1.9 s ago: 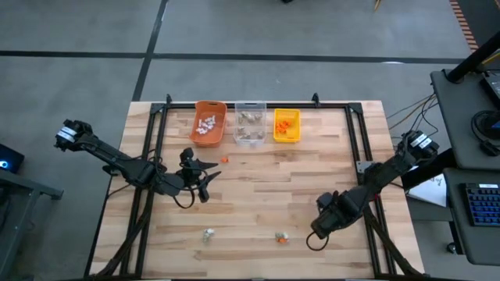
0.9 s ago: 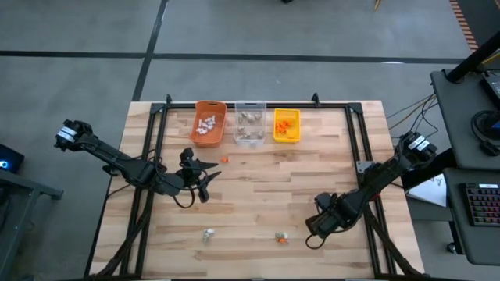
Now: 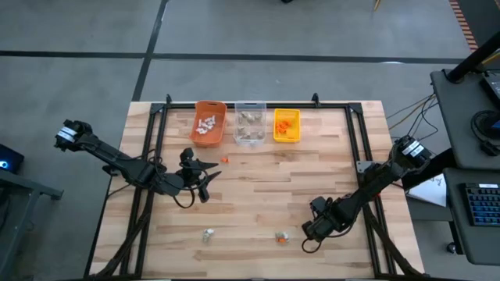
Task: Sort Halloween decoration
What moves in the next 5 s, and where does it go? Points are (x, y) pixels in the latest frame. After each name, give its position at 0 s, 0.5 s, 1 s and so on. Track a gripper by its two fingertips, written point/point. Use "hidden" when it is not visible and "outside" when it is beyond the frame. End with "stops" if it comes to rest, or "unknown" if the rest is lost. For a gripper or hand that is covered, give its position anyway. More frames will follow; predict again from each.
small orange pumpkin: hidden hidden hidden hidden (249, 138) hidden hidden hidden hidden hidden (290, 120)
robot's left gripper: (218, 165)/(221, 171) (218, 165)/(221, 171) (218, 165)/(221, 171) (218, 162)/(220, 168) (218, 161)/(220, 167) (218, 161)/(220, 167) (218, 161)/(220, 167) (217, 159)/(220, 165) (217, 159)/(220, 165) (222, 170)/(224, 176) (224, 210)/(225, 216)
robot's right gripper: (321, 226)/(322, 226) (306, 221)/(307, 220) (275, 193)/(275, 192) (244, 168)/(244, 167) (246, 148)/(246, 147) (276, 115)/(277, 115) (289, 115)/(290, 115) (291, 116)/(292, 116) (290, 116)/(293, 115) (283, 117)/(286, 115) (278, 136)/(280, 133)

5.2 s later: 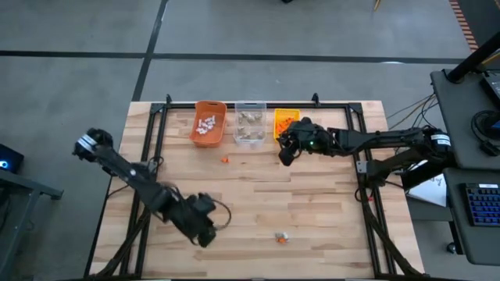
robot's left gripper: (214, 223)/(216, 229) (201, 239)/(206, 243) (202, 235)/(209, 240) (201, 233)/(209, 239) (203, 235)/(210, 239) (207, 236)/(211, 239) (206, 238)/(207, 239) (203, 231)/(203, 231) (220, 185)/(221, 186) (227, 135)/(228, 135) (240, 113)/(240, 113)
robot's right gripper: (277, 139)/(279, 136) (277, 139)/(279, 137) (277, 140)/(279, 137) (278, 144)/(279, 141) (278, 144)/(279, 141) (278, 145)/(279, 142) (278, 147)/(279, 144) (278, 147)/(279, 144) (277, 152)/(278, 149) stops

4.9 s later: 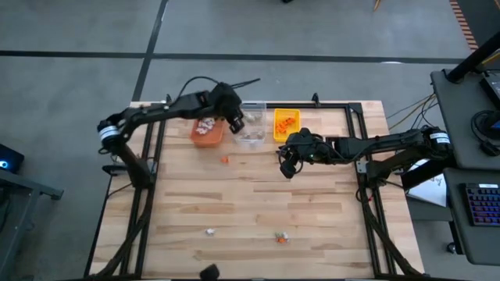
robot's left gripper: (238, 113)/(238, 113) (246, 115)/(246, 115) (247, 122)/(247, 123) (246, 121)/(248, 126) (247, 113)/(250, 120) (240, 149)/(241, 157) (233, 166)/(233, 173) (230, 159)/(231, 167) (226, 157)/(227, 164) (224, 160)/(225, 164) (229, 165)/(229, 165)
robot's right gripper: (277, 152)/(279, 149) (277, 152)/(279, 149) (278, 152)/(279, 149) (278, 152)/(279, 149) (277, 153)/(279, 151) (275, 156)/(276, 153) (270, 161)/(272, 158) stops

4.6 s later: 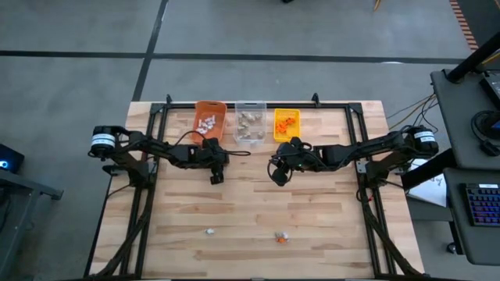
small orange pumpkin: hidden hidden (244, 174) (242, 188) (246, 192) (251, 192) (260, 183) (269, 174) (274, 168) hidden hidden
robot's left gripper: (224, 160)/(225, 163) (234, 167)/(234, 167) (244, 171)/(244, 171) (242, 187)/(242, 187) (247, 195)/(247, 195) (248, 194)/(248, 194) (248, 192)/(248, 192) (245, 187)/(245, 187) (237, 170)/(237, 170) (236, 172)/(236, 172) (234, 174)/(234, 174)
robot's right gripper: (270, 160)/(271, 158) (268, 161)/(270, 158) (260, 170)/(261, 166) (254, 189)/(254, 185) (253, 200)/(251, 195) (250, 195)/(250, 191) (248, 192)/(248, 188) (254, 177)/(254, 177) (279, 158)/(279, 158) (280, 120)/(280, 120) (281, 124)/(282, 124)

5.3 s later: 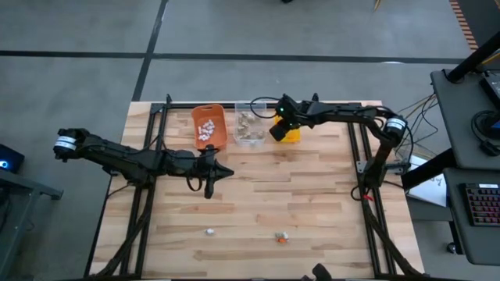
robot's left gripper: (234, 173)/(234, 173) (221, 171)/(221, 171) (206, 156)/(206, 156) (201, 148)/(201, 148) (202, 150)/(202, 150) (213, 159)/(213, 159) (225, 173)/(225, 173) stops
robot's right gripper: (280, 125)/(283, 122) (275, 128)/(277, 126) (268, 152)/(269, 149) (267, 155)/(268, 153) (268, 161)/(269, 158) (268, 182)/(269, 179) (272, 204)/(273, 201) (287, 216)/(288, 213) (291, 235)/(290, 230) (285, 237)/(285, 232) (283, 237)/(283, 232)

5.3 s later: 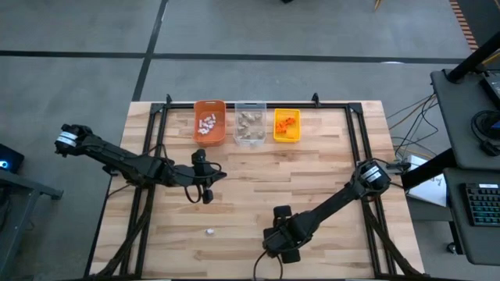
robot's left gripper: (226, 175)/(226, 175) (226, 175)/(226, 175) (227, 175)/(227, 175) (227, 174)/(227, 174) (227, 174)/(227, 174) (227, 175)/(227, 175) (219, 176)/(219, 176) (221, 178)/(221, 178) (221, 178)/(221, 178) (233, 181)/(233, 181) (242, 174)/(242, 174)
robot's right gripper: (282, 239)/(280, 230) (279, 238)/(278, 230) (280, 236)/(278, 228) (277, 233)/(276, 229) (278, 226)/(277, 224) (265, 207)/(265, 207) (255, 185)/(255, 185) (245, 180)/(245, 178) (241, 171)/(242, 163) (254, 169)/(256, 162) (258, 170)/(260, 163)

